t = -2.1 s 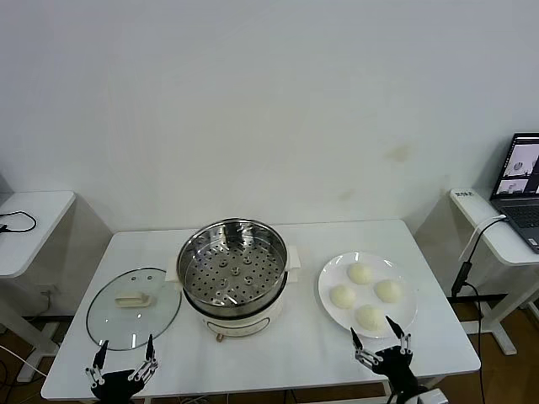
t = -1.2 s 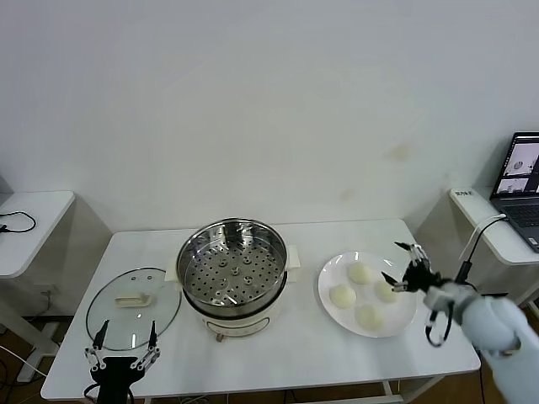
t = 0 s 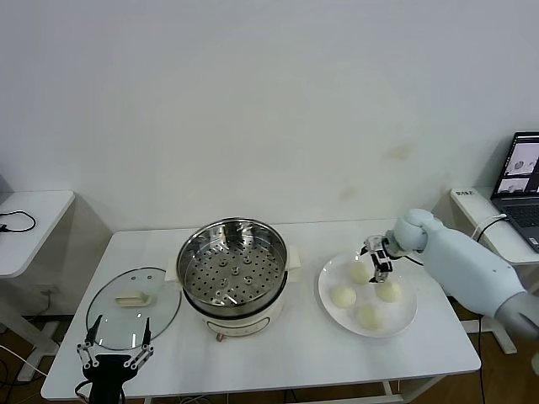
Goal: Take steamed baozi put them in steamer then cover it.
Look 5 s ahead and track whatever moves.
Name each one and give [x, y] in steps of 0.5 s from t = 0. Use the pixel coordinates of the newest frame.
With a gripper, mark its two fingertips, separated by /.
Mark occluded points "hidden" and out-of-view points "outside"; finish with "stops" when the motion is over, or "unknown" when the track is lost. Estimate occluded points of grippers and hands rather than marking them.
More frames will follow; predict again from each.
white baozi: [360, 273] [360, 273] [361, 270] [356, 249] [339, 210] [287, 224] [235, 237] [233, 240] stops
robot's left gripper: [104, 316]/[150, 319] [103, 315]/[149, 319] [103, 315]/[149, 318] [105, 314]/[151, 318] [105, 312]/[151, 316] [96, 312]/[143, 315] [93, 313]/[141, 314] [94, 312]/[141, 313] [94, 310]/[141, 312] [96, 302]/[144, 306] [99, 299]/[145, 304]
robot's right gripper: [363, 256]/[370, 282] [359, 260]/[365, 284] [360, 263]/[365, 281] [363, 247]/[368, 266] [332, 199]/[338, 220] [255, 196]/[268, 216] [226, 232]/[245, 245] [223, 238]/[244, 246] [221, 229]/[249, 240] [250, 204]/[275, 226] [328, 222]/[344, 251]

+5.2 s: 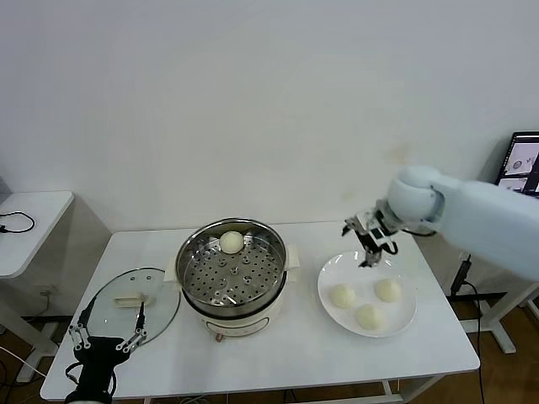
white baozi: [342, 295] [342, 295] [342, 295] [341, 283] [339, 262] [336, 241] [279, 233] [226, 240] [208, 259] [206, 262] [205, 263]
robot's left gripper: [98, 299]/[144, 304] [92, 304]/[138, 308] [93, 303]/[139, 308] [94, 304]/[140, 309] [94, 304]/[141, 308] [93, 298]/[140, 303] [87, 295]/[134, 300] stops
robot's right gripper: [346, 238]/[359, 268] [350, 268]/[361, 297] [344, 280]/[353, 308] [340, 284]/[347, 308] [343, 280]/[348, 299] [340, 238]/[346, 259] [282, 207]/[286, 231] [220, 231]/[223, 254] [209, 250]/[211, 273] [208, 248]/[210, 275] [220, 230]/[226, 260]

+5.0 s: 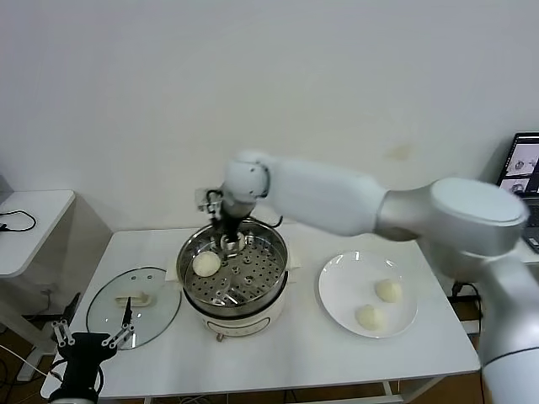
white baozi: [369, 316] [369, 316] [369, 316] [369, 316] [369, 316] [369, 312] [364, 285] [339, 259] [288, 263] [238, 266] [224, 280]
robot's left gripper: [83, 294]/[131, 298] [92, 295]/[140, 300] [96, 301]/[143, 306] [95, 301]/[142, 306] [95, 300]/[143, 305] [95, 299]/[142, 304] [95, 297]/[142, 302] [94, 295]/[141, 300] [87, 294]/[136, 298] [81, 295]/[130, 298] [79, 296]/[129, 299]
robot's right gripper: [220, 230]/[226, 260] [306, 229]/[319, 258] [363, 268]/[377, 298] [372, 295]/[385, 325] [367, 304]/[379, 332] [369, 307]/[377, 328] [367, 280]/[374, 301] [343, 225]/[350, 247] [273, 214]/[284, 236] [226, 250]/[244, 267] [213, 274]/[235, 286]

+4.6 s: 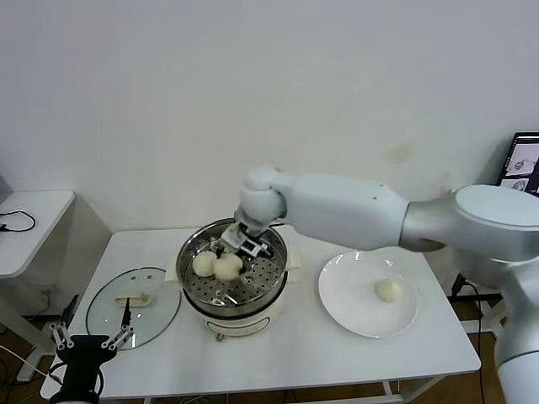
white baozi: [228, 267] [222, 283] stops
white baozi: [388, 290] [388, 290] [388, 290] [388, 290] [388, 290] [388, 290] [388, 290] [388, 290] [388, 288] [390, 272] [355, 229]
robot's left gripper: [81, 296]/[130, 299] [79, 296]/[128, 299] [78, 295]/[127, 298] [81, 288]/[130, 292] [91, 282]/[139, 288] [94, 286]/[141, 292] [89, 288]/[136, 295] [86, 291]/[133, 296] [85, 291]/[133, 296] [87, 289]/[134, 295] [92, 286]/[139, 293]
robot's right gripper: [220, 258]/[240, 274] [213, 276]/[235, 287] [209, 271]/[240, 285] [240, 235]/[266, 257] [324, 225]/[340, 255] [384, 253]/[394, 283] [397, 269]/[405, 298] [387, 274]/[393, 301] [388, 281]/[392, 301] [389, 269]/[394, 287] [358, 220]/[363, 241]

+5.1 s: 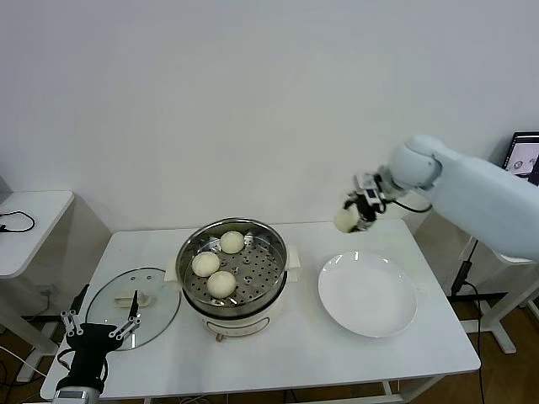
white baozi: [346, 220] [281, 224] [253, 250] [254, 255] stops
robot's left gripper: [91, 286]/[138, 292] [86, 286]/[133, 292] [86, 288]/[133, 293] [86, 289]/[133, 294] [85, 287]/[133, 292] [87, 285]/[134, 289] [85, 287]/[131, 291] [89, 293]/[130, 303] [111, 295]/[130, 316] [126, 288]/[133, 309] [131, 276]/[135, 297]
robot's right gripper: [346, 211]/[351, 233] [281, 213]/[285, 235] [255, 240]/[256, 261] [255, 249]/[255, 271] [256, 239]/[256, 268] [259, 225]/[255, 256] [275, 200]/[256, 229] [354, 215]/[323, 230] [424, 267]/[389, 270] [445, 294]/[409, 294] [450, 306]/[413, 305]

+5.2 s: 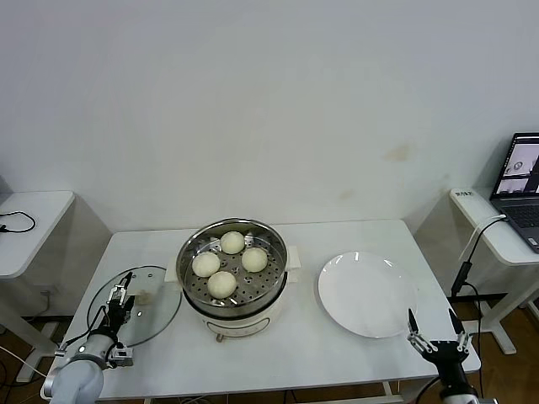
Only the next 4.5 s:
glass lid with cream handle: [135, 306] [135, 306] [135, 305] [125, 302] [94, 300] [108, 291] [151, 278] [194, 265] [223, 260] [231, 262]
robot's left gripper: [131, 274]/[135, 295] [129, 269]/[132, 290] [132, 274]/[134, 287] [129, 278]/[130, 279] [101, 273]/[102, 275] [87, 250]/[88, 252] [148, 231]/[150, 233] [196, 229]/[197, 231] [222, 227]/[223, 229] [233, 230]/[233, 232]
robot's right gripper: [450, 309]/[413, 307] [449, 312]/[412, 311] [447, 313]/[410, 312] [443, 313]/[407, 312] [434, 309]/[398, 310] [422, 310]/[387, 313] [406, 311]/[371, 315] [381, 313]/[348, 321] [368, 318]/[336, 326] [366, 318]/[333, 328]

